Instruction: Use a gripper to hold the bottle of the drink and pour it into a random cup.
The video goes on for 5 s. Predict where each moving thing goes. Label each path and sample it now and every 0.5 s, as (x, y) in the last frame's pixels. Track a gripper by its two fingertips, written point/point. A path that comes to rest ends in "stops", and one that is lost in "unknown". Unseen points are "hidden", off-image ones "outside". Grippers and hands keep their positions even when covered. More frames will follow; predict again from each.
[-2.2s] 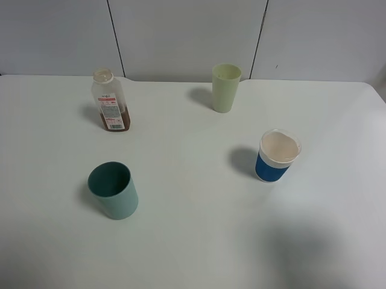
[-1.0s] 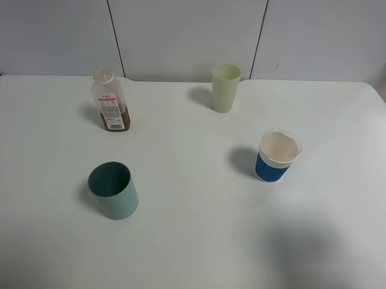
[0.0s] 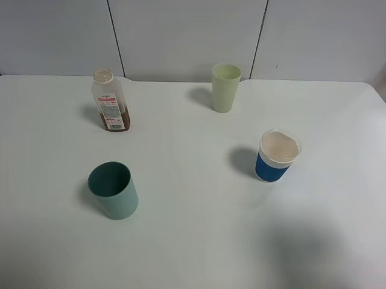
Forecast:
black robot gripper: outside outside outside outside outside outside (31, 82)/(5, 66) (51, 87)/(27, 72) (70, 82)/(35, 66) (90, 90)/(52, 72) (100, 100)/(72, 78)

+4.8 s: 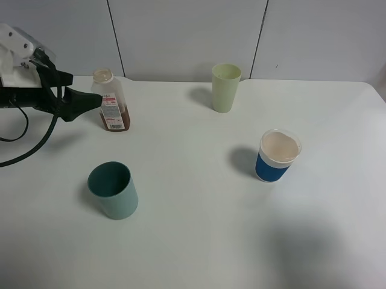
plastic bottle of brown drink: (111, 101) (111, 101) (111, 101) (111, 101) (111, 101) (112, 103) (114, 106) (111, 105) (95, 61) (71, 13) (75, 12)
black robot gripper: (102, 100)/(73, 79) (97, 100)/(72, 78) (103, 109)/(84, 88) (113, 118)/(95, 94) (120, 122)/(104, 97) (125, 119)/(113, 99) (125, 114)/(115, 99) (122, 111)/(112, 97) (108, 68)/(97, 55) (85, 11)/(70, 9) (94, 4)/(74, 3)

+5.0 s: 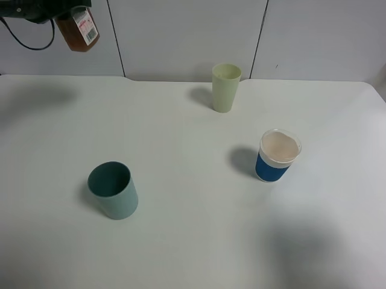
plastic bottle of brown drink: (71, 10) (120, 30) (171, 47) (188, 49) (190, 58) (184, 69) (198, 66) (212, 86) hidden hidden (242, 112)
black robot gripper: (90, 2)/(70, 1) (140, 29)/(118, 24) (190, 55)/(166, 44) (213, 68)/(180, 50) (220, 76)/(182, 57) (217, 90)/(175, 65) (237, 90)/(189, 57) (250, 117)/(195, 62) (246, 147)/(188, 63) (243, 144)/(204, 65) (241, 138)/(221, 68)

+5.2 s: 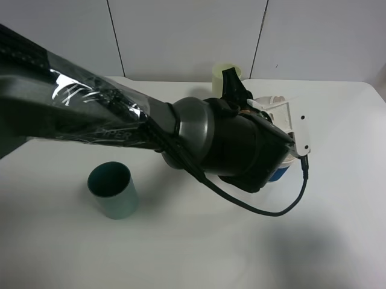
plastic bottle of brown drink: (242, 112) (246, 107) (248, 106) (246, 107) (248, 106) (253, 103) (256, 103) (259, 103) (255, 95) (254, 94) (254, 92)
black robot gripper: (239, 135)/(229, 70) (243, 133)/(234, 65) (244, 132)/(239, 64) (243, 134)/(243, 66) (245, 133)/(248, 66) (250, 131)/(256, 65) (252, 131)/(262, 65) (254, 130)/(268, 66) (250, 123)/(263, 58) (249, 121)/(263, 57) (249, 119)/(261, 55)

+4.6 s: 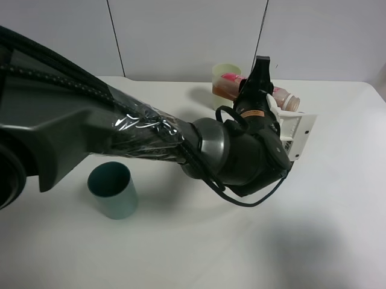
black robot gripper: (249, 121)/(263, 57) (249, 119)/(261, 55) (247, 116)/(259, 52) (244, 117)/(256, 53) (245, 123)/(257, 59) (250, 124)/(264, 61) (249, 122)/(265, 59) (249, 121)/(265, 58) (246, 122)/(263, 59) stops

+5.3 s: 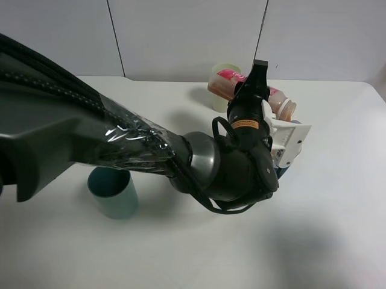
plastic bottle of brown drink: (250, 95) (251, 95) (251, 95) (251, 94) (251, 93) (251, 92) (250, 91) (251, 90) (252, 89) (254, 88) (255, 87)
black robot gripper: (241, 122)/(261, 61) (241, 122)/(262, 61) (241, 121)/(264, 60) (240, 120)/(265, 60) (240, 119)/(266, 60) (239, 118)/(268, 59) (238, 117)/(270, 58) (238, 115)/(272, 58) (238, 113)/(274, 57) (238, 112)/(277, 57) (238, 110)/(280, 57)

